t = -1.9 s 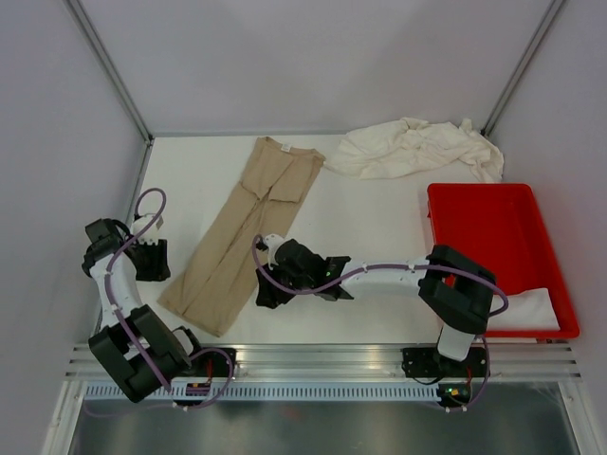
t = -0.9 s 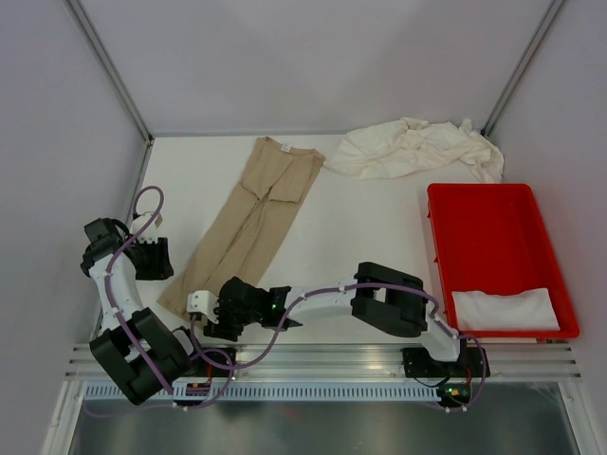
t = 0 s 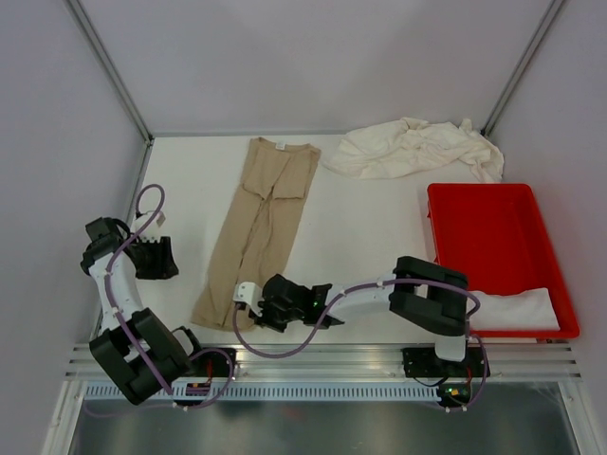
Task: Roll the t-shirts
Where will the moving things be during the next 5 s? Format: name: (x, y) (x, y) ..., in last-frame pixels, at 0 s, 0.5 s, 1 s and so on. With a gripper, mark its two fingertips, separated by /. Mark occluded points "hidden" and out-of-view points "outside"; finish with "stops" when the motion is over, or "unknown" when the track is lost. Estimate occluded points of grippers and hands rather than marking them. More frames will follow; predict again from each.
tan t-shirt: (259, 236) (276, 242) (284, 245) (284, 245) (284, 245) (284, 245) (284, 245) (283, 249) stops
robot's left gripper: (164, 270)/(177, 271) (211, 259)/(222, 266) (232, 285)/(238, 296) (242, 228)/(253, 235) (245, 231)/(257, 233) (251, 234)/(258, 236) (256, 234)/(256, 234) (256, 234)/(256, 234) (252, 230)/(261, 232) (240, 231)/(248, 238) (226, 281)/(235, 301)
robot's right gripper: (259, 323)/(259, 323) (310, 327)/(310, 327) (298, 317)/(301, 308) (268, 325)/(271, 315) (247, 341)/(250, 329) (249, 339)/(250, 334) (252, 347)/(252, 347) (254, 356)/(254, 356) (249, 357)/(250, 344) (272, 326)/(275, 318) (261, 290)/(268, 285)

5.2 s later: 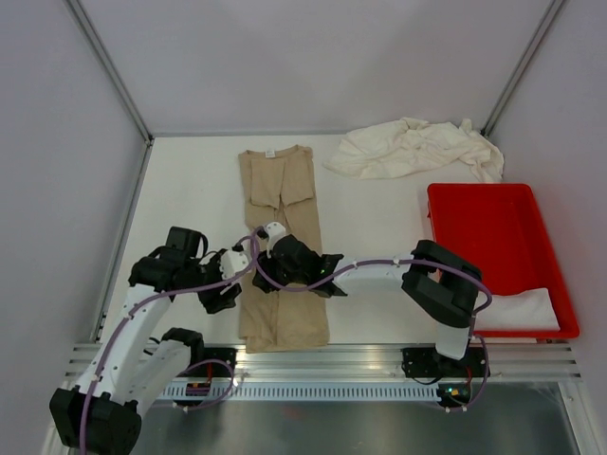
tan t-shirt: (283, 253) (283, 253) (283, 253) (283, 252) (283, 246) (281, 235) stops
robot's left gripper: (228, 283)/(235, 304) (232, 230)/(239, 241) (243, 188)/(257, 192) (243, 179)/(258, 180) (255, 168)/(255, 168) (248, 159)/(260, 161) (236, 179)/(248, 187) (235, 290)/(244, 305) (238, 301)/(244, 314) (243, 307)/(243, 307) (241, 311)/(241, 311)
robot's right gripper: (254, 281)/(262, 276) (283, 241)/(283, 241) (307, 180)/(317, 181) (302, 173)/(309, 177) (304, 170)/(304, 170) (304, 159)/(310, 164) (314, 171)/(322, 173) (280, 255)/(288, 254) (262, 253)/(271, 252) (262, 248)/(262, 248) (262, 241)/(262, 241)

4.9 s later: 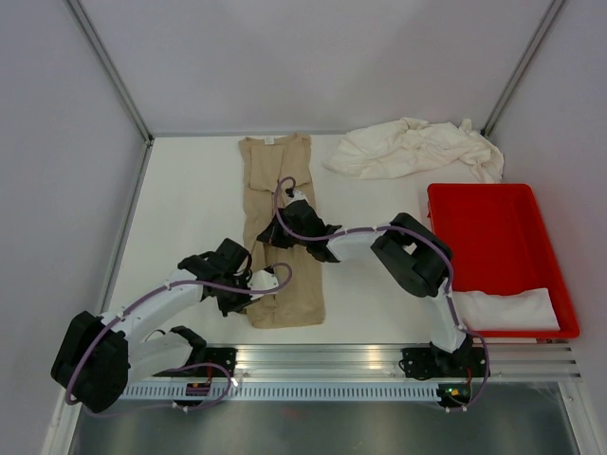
robot's left gripper: (241, 309)/(241, 309) (240, 304)/(241, 318) (253, 302)/(254, 324) (258, 303)/(259, 321) (252, 314)/(252, 314) (246, 307)/(244, 325) (239, 305)/(232, 332) (248, 307)/(240, 329) (248, 318)/(248, 318) (250, 321)/(250, 321) (247, 297)/(247, 297)
robot's right gripper: (259, 238)/(259, 238) (264, 243)/(268, 243) (292, 246)/(294, 246) (310, 278)/(311, 278) (311, 279)/(311, 279) (309, 267)/(314, 265) (330, 277)/(337, 262) (326, 326)/(322, 308) (313, 314)/(312, 312) (316, 304)/(316, 304) (316, 293)/(316, 293)

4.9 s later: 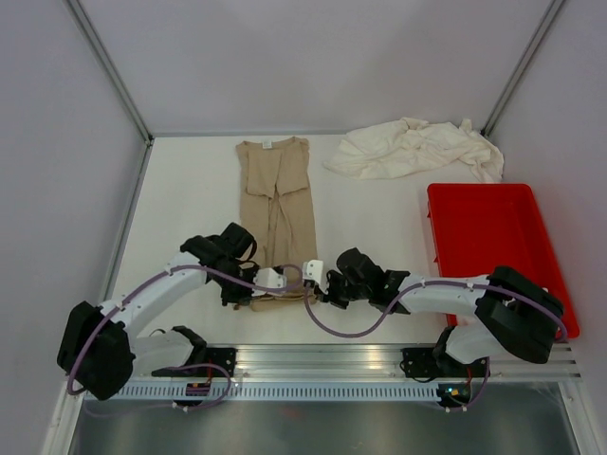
tan t-shirt: (276, 226) (276, 222) (277, 220) (277, 220) (277, 220) (277, 220) (277, 220) (276, 222) (270, 231) stops
robot's left gripper: (247, 303)/(247, 303) (245, 283)/(245, 283) (249, 277)/(249, 277) (250, 265)/(251, 271) (237, 239)/(243, 248) (248, 275)/(251, 298) (242, 280)/(245, 300) (244, 290)/(244, 291) (239, 306)/(239, 306) (232, 314)/(232, 314) (230, 292)/(232, 297)
robot's right gripper: (317, 297)/(317, 297) (312, 279)/(312, 279) (314, 276)/(317, 272) (316, 268)/(318, 266) (310, 278)/(310, 277) (307, 273)/(309, 272) (313, 291)/(318, 282) (312, 295)/(314, 285) (313, 301)/(313, 301) (310, 308)/(310, 308) (302, 285)/(302, 285)

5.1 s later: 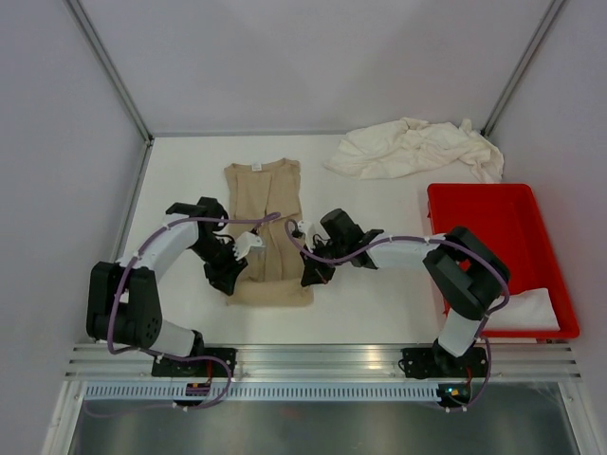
robot's left gripper: (230, 286)/(232, 293) (229, 275)/(233, 281) (230, 272)/(235, 277) (224, 259)/(233, 268) (211, 260)/(225, 270) (221, 281)/(232, 288) (229, 288)/(229, 288) (218, 273)/(228, 280) (241, 260)/(250, 275) (243, 272)/(250, 279) (244, 273)/(251, 281)
robot's right gripper: (303, 283)/(303, 283) (302, 272)/(302, 272) (311, 251)/(315, 248) (299, 279)/(302, 277) (302, 274)/(307, 271) (303, 280)/(313, 277) (310, 282)/(310, 282) (311, 280)/(311, 280) (312, 279)/(314, 278) (307, 262)/(315, 254) (303, 295)/(306, 277)

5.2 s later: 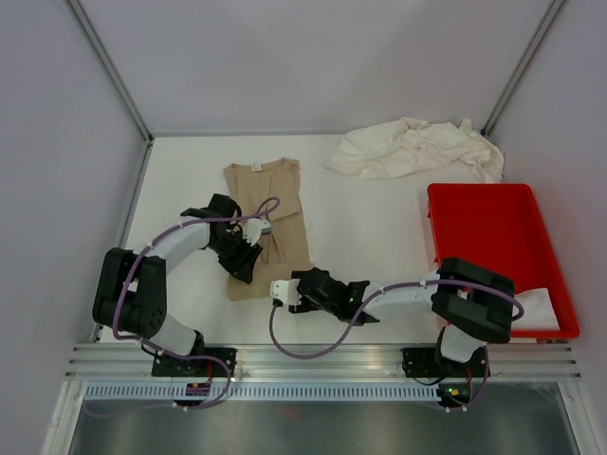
tan t-shirt: (267, 231) (269, 232) (270, 236) (271, 236) (272, 240) (273, 253) (273, 251) (272, 249) (272, 247) stops
robot's left gripper: (244, 273)/(251, 281) (240, 263)/(248, 279) (246, 276)/(249, 305) (240, 289)/(243, 310) (240, 298)/(240, 298) (232, 311)/(232, 311) (235, 300)/(235, 300) (236, 296)/(237, 298) (233, 281)/(238, 295) (241, 258)/(247, 281) (241, 275)/(245, 303)
robot's right gripper: (305, 294)/(306, 276) (304, 286)/(304, 286) (306, 291)/(306, 291) (305, 289)/(305, 289) (309, 294)/(309, 294) (310, 309)/(311, 305) (317, 284)/(322, 279) (289, 289)/(289, 289) (289, 290)/(289, 290) (291, 285)/(291, 285) (293, 281)/(293, 281)

